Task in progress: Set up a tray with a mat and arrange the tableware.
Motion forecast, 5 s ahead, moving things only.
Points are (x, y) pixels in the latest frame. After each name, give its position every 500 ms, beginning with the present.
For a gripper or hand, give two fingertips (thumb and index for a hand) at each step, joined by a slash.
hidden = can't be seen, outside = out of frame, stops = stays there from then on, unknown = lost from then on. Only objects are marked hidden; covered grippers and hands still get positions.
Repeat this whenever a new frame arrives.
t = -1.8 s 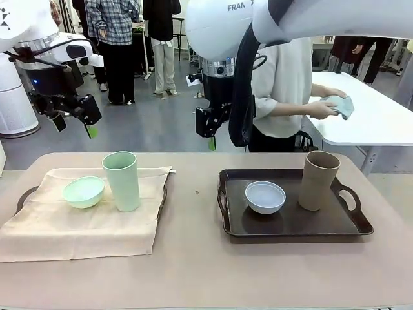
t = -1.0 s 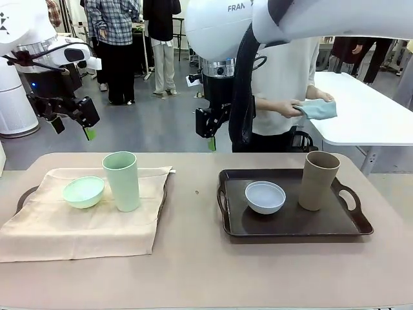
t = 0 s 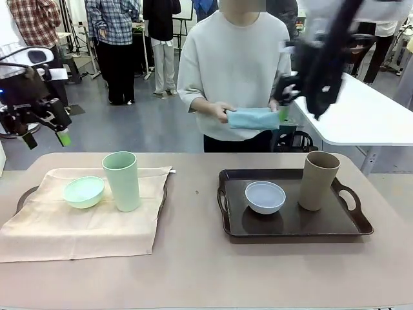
light blue cloth mat: (254, 119) (262, 123) (270, 127) (273, 129) (269, 129) (261, 126) (258, 122) (261, 119) (252, 117) (260, 119) (272, 119)
hand on the left: (236, 110)/(230, 118) (240, 114)/(235, 121) (245, 117)/(241, 125) (247, 119)/(243, 126) (244, 118)/(239, 125) (236, 115)/(231, 123) (236, 109)/(231, 117) (239, 100)/(238, 107) (253, 91)/(258, 98) (263, 93)/(271, 95) (268, 85)/(271, 96)
hand on the right: (274, 110)/(277, 115) (284, 114)/(288, 118) (294, 117)/(298, 122) (297, 119)/(303, 123) (294, 118)/(299, 122) (285, 116)/(291, 120) (281, 115)/(287, 120) (283, 119)/(287, 126) (276, 105)/(271, 115) (278, 95)/(279, 103) (278, 90)/(280, 96)
robot's left gripper: (66, 145)/(36, 148) (47, 129)/(20, 141) (44, 124)/(19, 137) outside outside outside outside outside outside (44, 83)/(25, 108) (134, 126)/(103, 138)
robot's right gripper: (313, 120)/(280, 120) (383, 136)/(351, 126) (383, 137)/(352, 126) outside outside outside outside outside outside (409, 142)/outside (388, 150)/(400, 151)

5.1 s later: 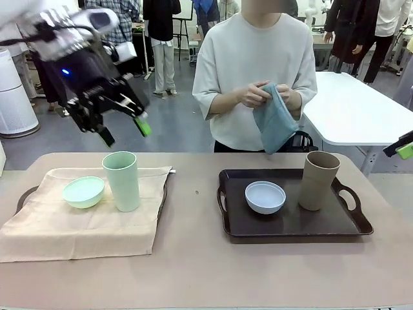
light blue cloth mat: (275, 119) (263, 125) (263, 121) (271, 104) (265, 100) (258, 101) (260, 110) (269, 107) (266, 104) (257, 106) (257, 110)
hand on the left: (268, 83)/(270, 97) (260, 91)/(265, 98) (229, 87)/(234, 95) (216, 87)/(219, 92) (230, 46)/(234, 52) (258, 39)/(263, 46) (264, 55)/(267, 61) (248, 66)/(252, 71) (252, 54)/(255, 58) (260, 57)/(259, 63) (263, 66)/(260, 70)
hand on the right: (277, 88)/(279, 95) (270, 90)/(270, 94) (299, 91)/(306, 96) (335, 94)/(330, 98) (310, 116)/(308, 124) (284, 107)/(285, 116) (281, 59)/(276, 62) (300, 59)/(294, 63) (297, 69)/(292, 71) (269, 61)/(265, 62) (268, 67)/(266, 68)
robot's left gripper: (146, 135)/(113, 145) (165, 148)/(130, 156) (166, 147)/(132, 155) (217, 159)/(182, 161) (246, 163)/(211, 166) (251, 162)/(217, 165) (250, 164)/(217, 167) (248, 165)/(217, 166) (248, 174)/(219, 174) (249, 179)/(220, 178) (252, 187)/(223, 186)
robot's right gripper: (387, 154)/(399, 156) (382, 164)/(391, 167) (376, 163)/(388, 168) (345, 165)/(357, 178) (341, 163)/(355, 182) (340, 162)/(352, 181) (335, 161)/(344, 179) (334, 169)/(341, 186) (328, 175)/(337, 192) (320, 180)/(331, 199) (314, 179)/(325, 198)

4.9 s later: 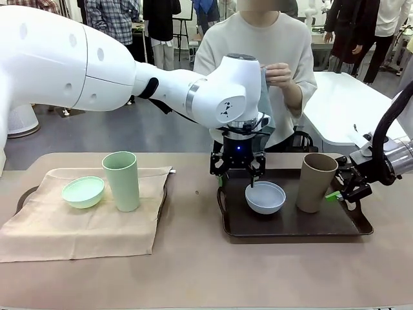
light blue cloth mat: (257, 110) (255, 113) (254, 115) (260, 112) (268, 99) (267, 91) (264, 90) (268, 107) (288, 157) (292, 196) (296, 211)
pale lavender bowl: (265, 197) (265, 197) (265, 197) (265, 197) (266, 196) (270, 184) (285, 143) (291, 129) stops
tall brown cup: (316, 182) (316, 183) (315, 183) (314, 182) (314, 182) (320, 171) (343, 124) (352, 108) stops
hand on the left: (263, 65)/(260, 70) (264, 68)/(260, 73) (260, 74)/(258, 78) (241, 77)/(244, 82) (211, 57)/(216, 65) (209, 36)/(214, 43) (204, 41)/(209, 47) (208, 63)/(212, 69) (222, 138)/(227, 146) (228, 209)/(231, 219) (223, 192)/(221, 204)
hand on the right: (268, 67)/(265, 68) (270, 69)/(267, 71) (274, 74)/(271, 76) (298, 79)/(292, 83) (335, 61)/(329, 66) (335, 34)/(329, 39) (334, 29)/(328, 35) (345, 57)/(339, 64) (370, 141)/(371, 149) (390, 204)/(391, 215) (357, 189)/(363, 198)
robot's left gripper: (251, 186)/(222, 185) (256, 191)/(228, 190) (262, 189)/(235, 192) (259, 193)/(239, 195) (251, 195)/(246, 196) (248, 189)/(247, 189) (261, 144)/(260, 144) (265, 130)/(264, 130) stops
robot's right gripper: (315, 179)/(326, 199) (309, 176)/(318, 195) (305, 177)/(314, 196) (303, 186)/(305, 190) (304, 182)/(309, 193) (308, 172)/(315, 189) (330, 118)/(338, 140) (337, 105)/(345, 128) stops

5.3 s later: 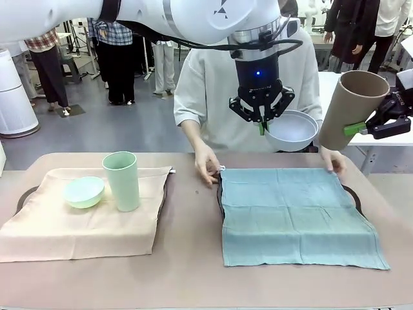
pale lavender bowl: (292, 130) (291, 130) (291, 131) (280, 151) (272, 173) (271, 177) (272, 180) (271, 188) (270, 193) (269, 196) (268, 199)
tall brown cup: (352, 110) (352, 110) (352, 110) (342, 134) (333, 159) (332, 165) (329, 171) (324, 180) (322, 183) stops
hand on the left: (218, 169)/(214, 183) (219, 162)/(216, 174) (213, 156)/(209, 164) (211, 154)/(206, 160) (206, 154)/(202, 160) (198, 153)/(194, 159) (198, 153)/(195, 159) (203, 153)/(199, 159) stops
hand on the right: (330, 169)/(339, 176) (322, 163)/(331, 167) (306, 154)/(311, 160) (293, 151)/(296, 158) (281, 152)/(285, 158) (270, 150)/(273, 157) stops
robot's left gripper: (266, 132)/(264, 132) (266, 132)/(264, 132) (266, 132)/(264, 132) (255, 151)/(254, 151) (248, 181)/(247, 181) (251, 177)/(249, 177) (250, 180)/(249, 181) (252, 189)/(251, 189) (250, 194)/(248, 194) (249, 197)/(248, 197) (260, 197)/(240, 197)
robot's right gripper: (336, 108)/(344, 131) (336, 108)/(344, 131) (336, 108)/(344, 131) (327, 130)/(336, 150) (320, 164)/(329, 181) (321, 162)/(329, 179) (319, 167)/(328, 185) (312, 177)/(322, 197) (310, 182)/(319, 200) stops

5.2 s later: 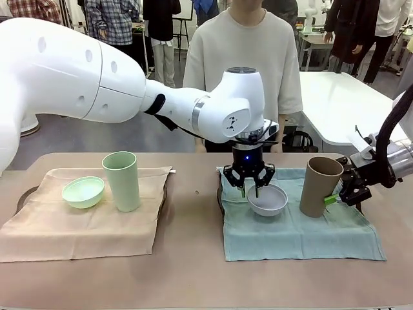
robot's left gripper: (263, 193)/(238, 193) (257, 172)/(234, 173) (220, 140)/(196, 137) (172, 101)/(147, 96) (155, 91)/(129, 87) (159, 94)/(133, 90) (159, 94)/(133, 90) (156, 106)/(130, 104) (120, 114)/(88, 118) (73, 99)/(43, 117) (22, 119)/outside
robot's right gripper: (317, 181)/(327, 201) (349, 180)/(356, 197) (366, 142)/(357, 157) (379, 115)/(354, 132) (349, 111)/(328, 111) (352, 108)/(330, 114) (352, 109)/(331, 114) (359, 117)/(334, 121) (377, 131)/(352, 130) outside outside

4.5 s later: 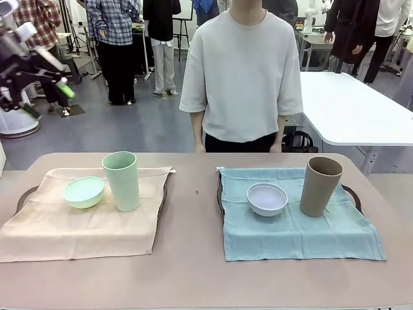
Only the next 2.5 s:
robot's left gripper: (73, 99)/(43, 117) (22, 119)/outside (22, 112)/(3, 139) outside outside outside

